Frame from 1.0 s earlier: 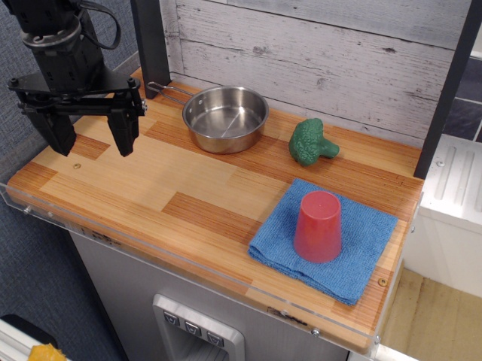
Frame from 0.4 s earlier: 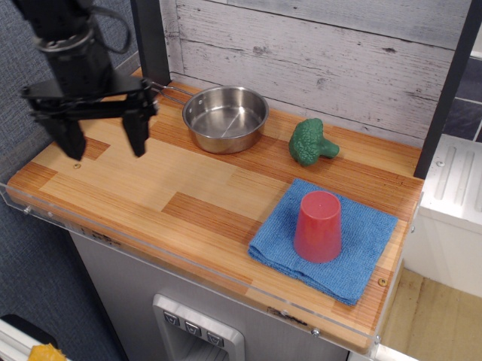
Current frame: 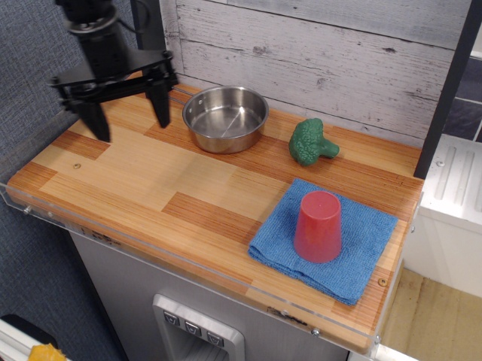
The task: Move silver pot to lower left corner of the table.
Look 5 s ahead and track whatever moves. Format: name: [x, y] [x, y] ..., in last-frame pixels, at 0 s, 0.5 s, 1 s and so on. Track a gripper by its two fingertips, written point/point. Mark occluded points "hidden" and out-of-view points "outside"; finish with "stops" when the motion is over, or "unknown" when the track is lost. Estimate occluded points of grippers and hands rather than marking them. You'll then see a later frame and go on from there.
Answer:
silver pot: [223, 119] [223, 119] [223, 119] [223, 119] [222, 120] [222, 127] [200, 135] [155, 147] [109, 158] [85, 168] [80, 171]
black robot gripper: [106, 141]/[164, 126] [138, 133]/[191, 119] [164, 133]/[212, 121] [174, 145]/[216, 135] [185, 145]/[198, 140] [181, 149]/[192, 144] [156, 150]/[166, 147] [109, 157]/[119, 155] [60, 165]/[71, 165] [35, 173]/[46, 175] [32, 181]/[44, 183]

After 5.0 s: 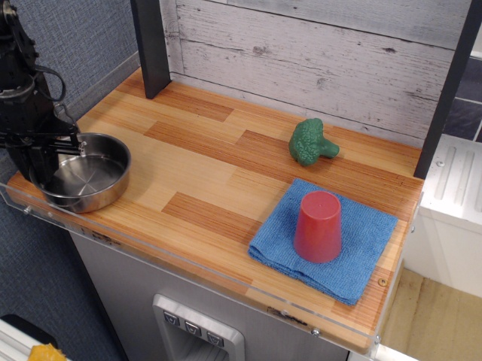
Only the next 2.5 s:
black robot gripper: [32, 181]/[44, 183] [12, 180]/[49, 181] [1, 148]/[58, 151] [62, 115]/[122, 122] [148, 99]/[208, 110] [223, 122]/[286, 137]

